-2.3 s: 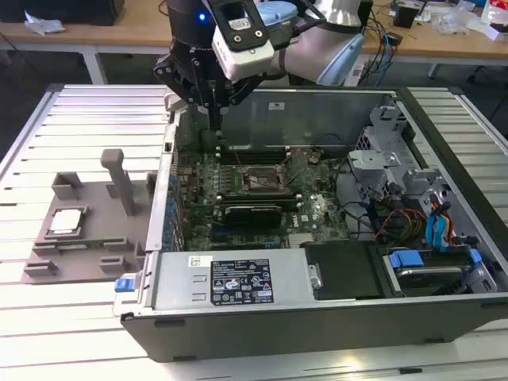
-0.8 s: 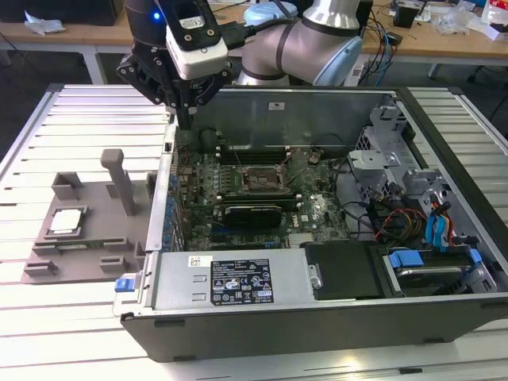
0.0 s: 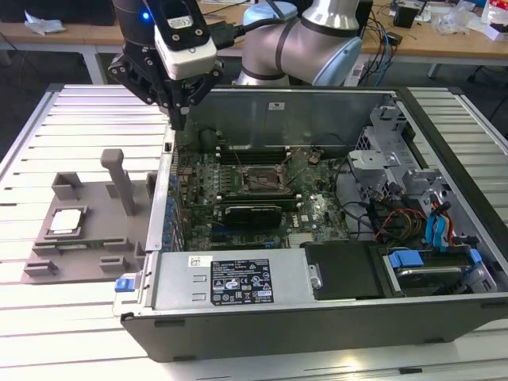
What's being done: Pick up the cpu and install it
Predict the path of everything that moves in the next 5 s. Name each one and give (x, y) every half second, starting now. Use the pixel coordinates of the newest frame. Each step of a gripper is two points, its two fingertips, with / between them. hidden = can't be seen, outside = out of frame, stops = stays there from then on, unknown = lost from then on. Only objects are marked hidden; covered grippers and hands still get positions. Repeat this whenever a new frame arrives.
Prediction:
gripper: (182, 128)/(182, 128) (178, 128)/(177, 128) (174, 128)/(174, 128) (170, 128)/(169, 128) (165, 129)/(165, 129) (161, 129)/(161, 129) (155, 129)/(155, 129) (150, 129)/(150, 129) (144, 129)/(143, 129) (138, 129)/(137, 129) (131, 129)/(131, 129)

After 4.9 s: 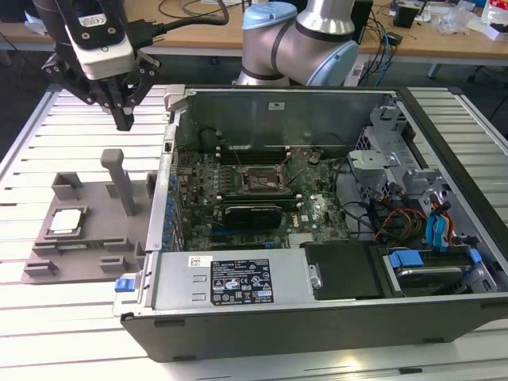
gripper: (133, 129)/(133, 129) (126, 129)/(126, 129) (122, 129)/(122, 129) (116, 129)/(115, 129) (106, 129)/(106, 129) (99, 129)/(98, 129) (93, 129)/(93, 129) (87, 130)/(87, 130) (81, 130)/(80, 130) (74, 130)/(73, 130) (66, 130)/(65, 130)

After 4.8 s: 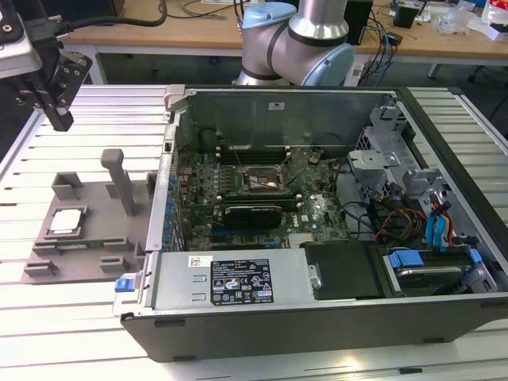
gripper: (69, 130)/(69, 130) (61, 130)/(61, 130) (54, 130)/(54, 130) (44, 130)/(44, 130) (34, 130)/(34, 130) (28, 130)/(28, 130) (20, 130)/(20, 130) (20, 130)/(19, 130) (20, 130)/(19, 130) (23, 131)/(16, 130) (35, 130)/(2, 129)

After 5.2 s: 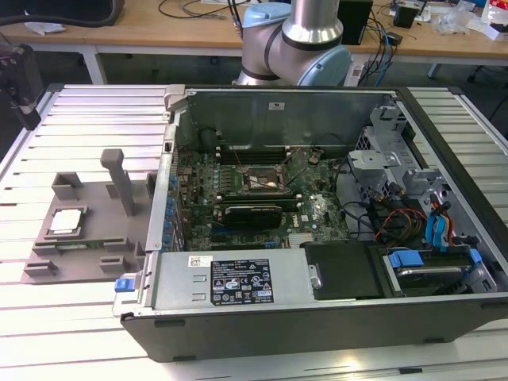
gripper: (37, 129)/outside (38, 129)/outside (41, 129)/outside (40, 131)/outside (40, 131)/outside (42, 134)/outside (43, 136)/outside (44, 137)/outside (44, 138)/outside (45, 140)/outside (46, 142)/outside

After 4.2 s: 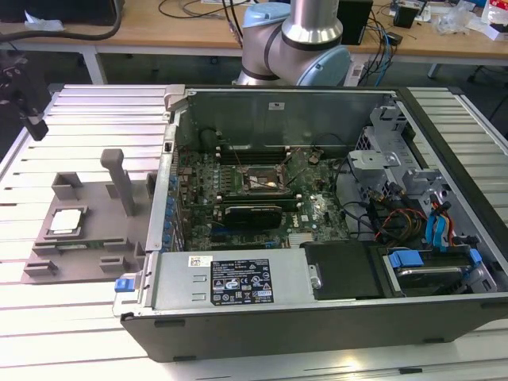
gripper: (45, 139)/outside (46, 141)/outside (47, 142)/outside (47, 144)/outside (48, 145)/(0, 144) (49, 146)/(1, 145) (50, 148)/(2, 147) (51, 149)/(3, 148) (51, 151)/(4, 150) stops

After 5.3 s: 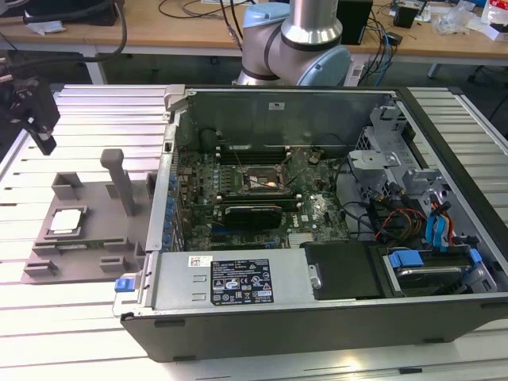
gripper: (53, 153)/(6, 153) (54, 154)/(7, 154) (54, 155)/(8, 155) (55, 156)/(9, 155) (55, 157)/(9, 156) (56, 158)/(10, 158) (56, 159)/(11, 158) (58, 162)/(13, 162) stops

